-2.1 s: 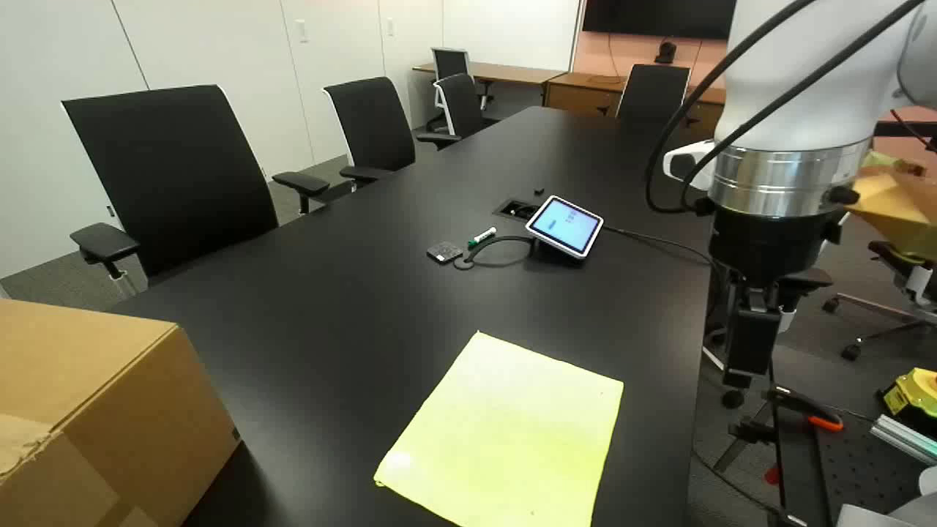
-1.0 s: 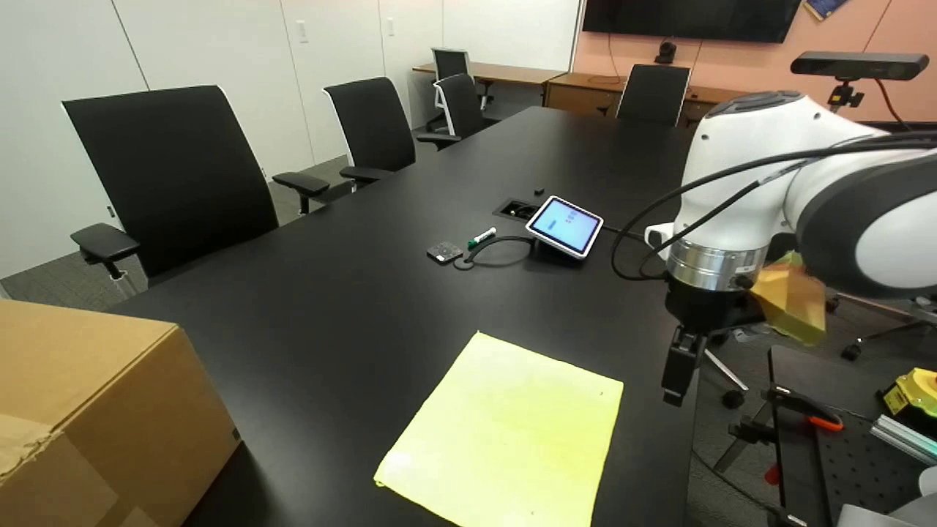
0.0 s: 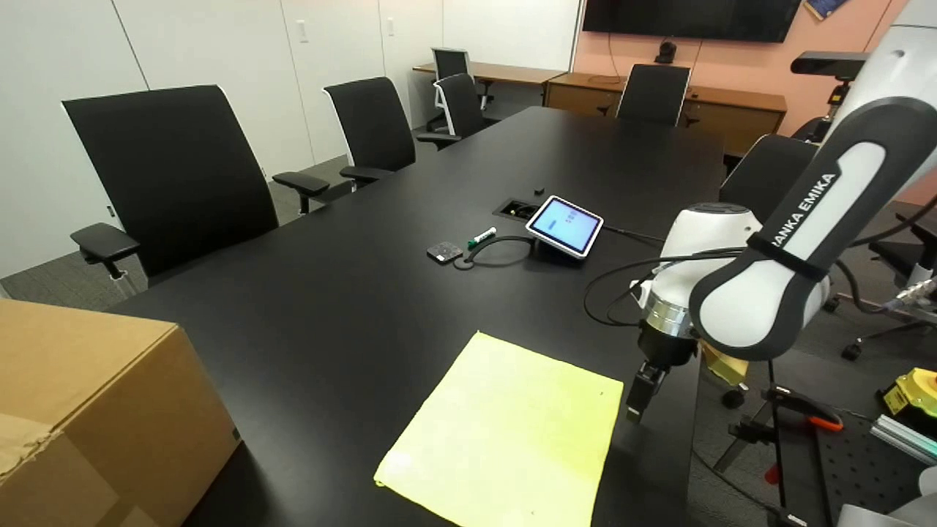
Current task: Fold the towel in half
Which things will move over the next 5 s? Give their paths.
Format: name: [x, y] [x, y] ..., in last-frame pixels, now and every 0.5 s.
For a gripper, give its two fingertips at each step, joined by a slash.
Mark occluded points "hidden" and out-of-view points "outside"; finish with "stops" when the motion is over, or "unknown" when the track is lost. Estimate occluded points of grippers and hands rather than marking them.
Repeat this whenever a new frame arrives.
yellow towel: [508, 436] [508, 436] [508, 436] [508, 436] [508, 436] [508, 436] [508, 436] [508, 436] [511, 436] [520, 436] [529, 436]
gripper: [649, 391]/[632, 420] [635, 390]/[618, 415] [629, 386]/[610, 409] [621, 377]/[598, 397] [618, 377]/[594, 395] [610, 383]/[586, 403] [606, 386]/[582, 407] [607, 387]/[582, 407] [611, 389]/[585, 409] [623, 396]/[596, 415] [636, 400]/[609, 418]

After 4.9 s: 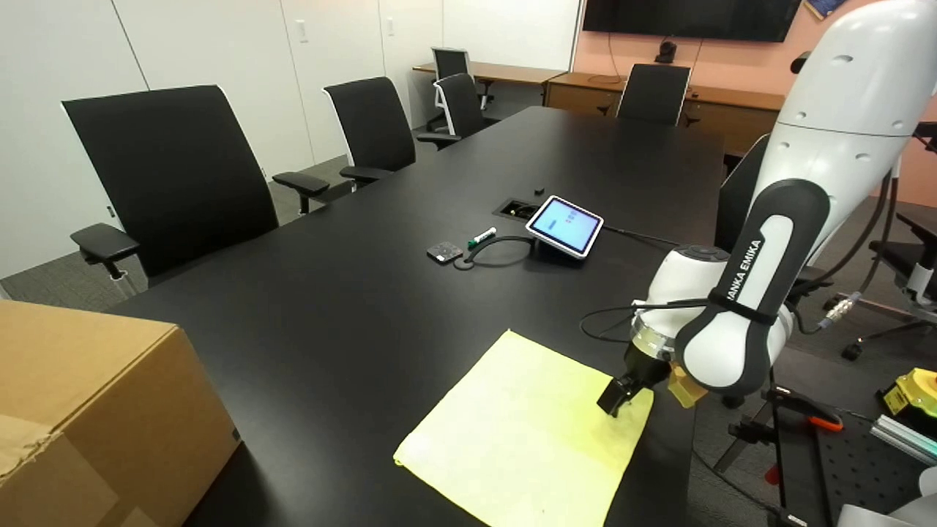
yellow towel: [529, 436] [529, 436] [529, 436] [529, 436] [530, 436] [534, 435] [534, 432] [525, 429] [509, 432] [502, 430] [501, 432]
gripper: [636, 400]/[608, 419] [633, 396]/[610, 411] [636, 399]/[614, 414] [636, 407]/[624, 415] [633, 409]/[627, 413] [634, 411]/[633, 412] [628, 398]/[627, 399] [605, 369]/[604, 369] [558, 331]/[556, 332] [533, 327]/[532, 328] [521, 314]/[503, 324]

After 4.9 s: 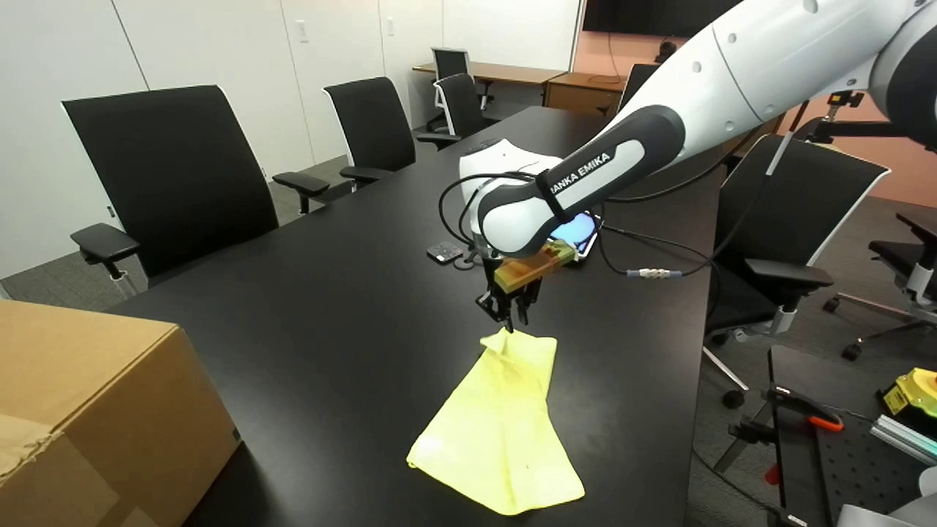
gripper: [525, 322]/[513, 329] [514, 302]/[481, 320] [532, 353]/[502, 386] [562, 403]/[553, 450] [560, 442]/[569, 502] [557, 437]/[579, 494] [550, 435]/[578, 488] [546, 443]/[579, 493] [552, 471]/[592, 522] stops

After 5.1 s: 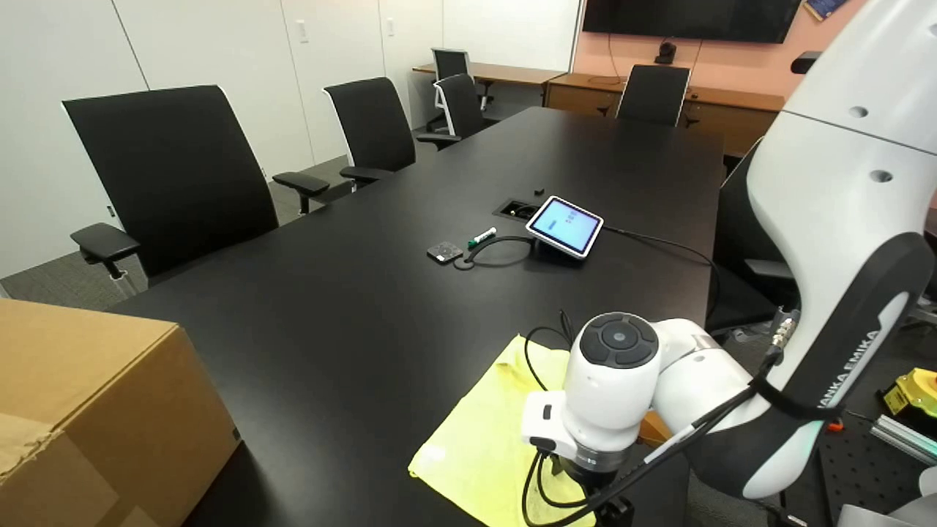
yellow towel: [511, 446] [511, 447] [513, 452] [513, 461] [511, 463] [505, 458] [498, 453] [491, 450] [482, 449] [474, 445] [474, 445]
gripper: [557, 473]/[597, 526] [558, 476]/outside [562, 486]/[587, 520] [573, 496]/[577, 503] [579, 481]/[584, 488] [559, 465]/[564, 472] [514, 437]/[518, 444] [479, 434]/[483, 441] [455, 443]/[459, 450] [407, 428]/[426, 451] [408, 366]/[437, 417]

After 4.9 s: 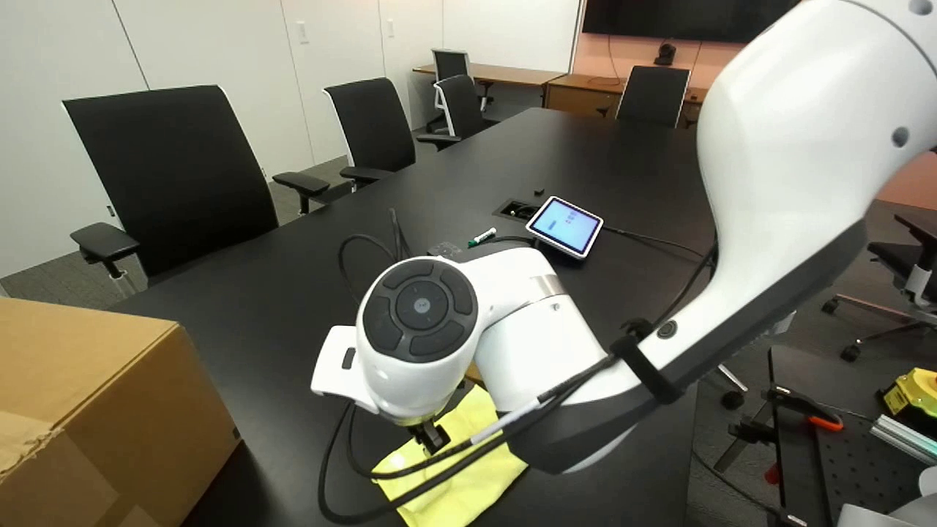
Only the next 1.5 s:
gripper: [388, 386]/[418, 432] [479, 321]/[500, 371] [581, 284]/[591, 337] [707, 289]/[705, 350]

